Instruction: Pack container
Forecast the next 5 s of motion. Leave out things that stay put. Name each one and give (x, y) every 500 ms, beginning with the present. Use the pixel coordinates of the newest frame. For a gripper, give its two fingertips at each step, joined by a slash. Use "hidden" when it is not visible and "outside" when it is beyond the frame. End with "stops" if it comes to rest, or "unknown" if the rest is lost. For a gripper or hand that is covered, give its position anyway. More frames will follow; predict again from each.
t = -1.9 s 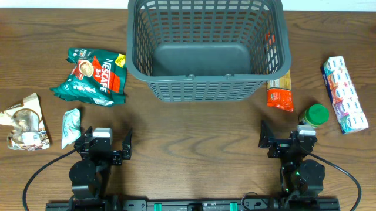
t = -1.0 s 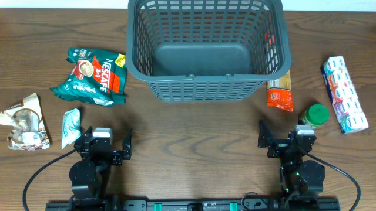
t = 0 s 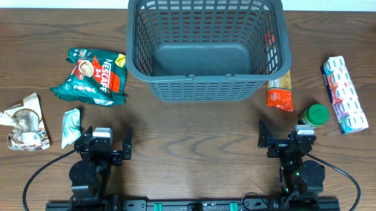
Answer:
robot's right gripper: (265, 121)/(295, 121) (265, 121)/(295, 121) (265, 121)/(295, 121) (265, 121)/(295, 121) (265, 121)/(295, 121) (265, 121)/(295, 121) (265, 121)/(295, 121) (266, 120)/(297, 121) (271, 115)/(302, 118) (270, 116)/(300, 119) (273, 114)/(302, 119)

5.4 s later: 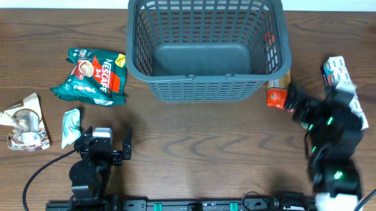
multicolored tissue multipack: (344, 94) (344, 94) (344, 94) (344, 94) (344, 94) (344, 94) (342, 94) (341, 93) (345, 87) (332, 41) (299, 13)
robot's right gripper: (298, 81)/(331, 91) (338, 49)/(375, 59) (364, 73)/outside (340, 80)/(373, 83) (339, 85)/(369, 87) (340, 89)/(370, 90) (330, 97)/(356, 100) (338, 97)/(339, 97) (340, 88)/(343, 89) (364, 27)/(367, 27) outside

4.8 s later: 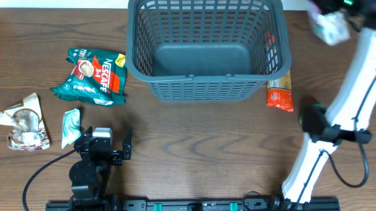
multicolored tissue multipack: (325, 13) (260, 13) (231, 24) (220, 45) (211, 65) (209, 80) stops
robot's right gripper: outside outside (228, 25)/(231, 22) (216, 58)/(217, 55) (207, 69)/(208, 66) (203, 75)/(214, 53) (237, 12)/outside (307, 26)/(347, 29) (290, 60)/(322, 64) (284, 71)/(313, 75) (277, 75)/(304, 77)

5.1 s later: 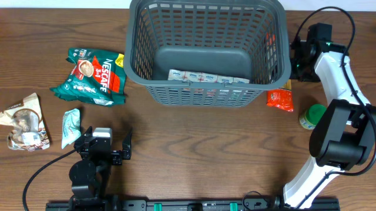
orange spaghetti packet: (278, 72) (278, 72) (278, 72) (279, 71) (282, 68) (291, 62) (319, 41) (302, 21) (244, 23) (217, 41) (210, 52)
robot's right gripper: (276, 75)/(302, 76) (276, 67)/(303, 69) (270, 77)/(294, 79) (271, 76)/(293, 78) (281, 75)/(281, 75) (287, 75)/(287, 75) (322, 36)/(322, 36) (327, 20)/(327, 20) (240, 26)/(240, 26) (227, 49)/(227, 49) (220, 64)/(220, 63)

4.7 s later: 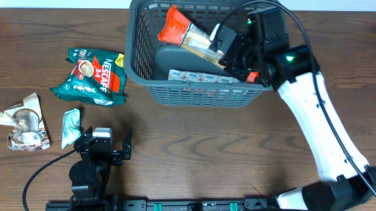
orange spaghetti packet: (210, 49) (210, 55) (209, 61) (209, 66) stops
robot's right gripper: (223, 57)/(223, 56) (218, 63)/(218, 63) (208, 72)/(224, 46) (244, 16)/(280, 2) (329, 47)/(367, 65) (339, 68)/(370, 91) (315, 88)/(341, 108) (308, 108)/(330, 128) (309, 104)/(330, 124) (307, 106)/(328, 126) (305, 109)/(324, 127)

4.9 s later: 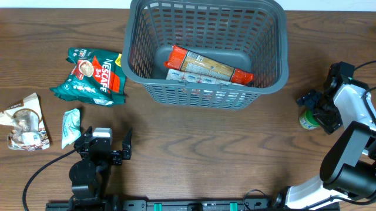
small jar with green lid: (314, 117) (314, 117) (314, 117) (314, 117) (317, 112) (335, 78) (333, 31) (282, 14) (241, 30) (237, 50) (235, 65)
robot's right gripper: (304, 108)/(325, 129) (308, 111)/(320, 124) (303, 112)/(320, 129) (304, 117)/(316, 129) (305, 116)/(316, 128) (331, 86)/(346, 99) (331, 26)/(354, 34) (248, 13)/(270, 12) (230, 42)/(248, 40) (231, 62)/(247, 60) (223, 64)/(251, 59)

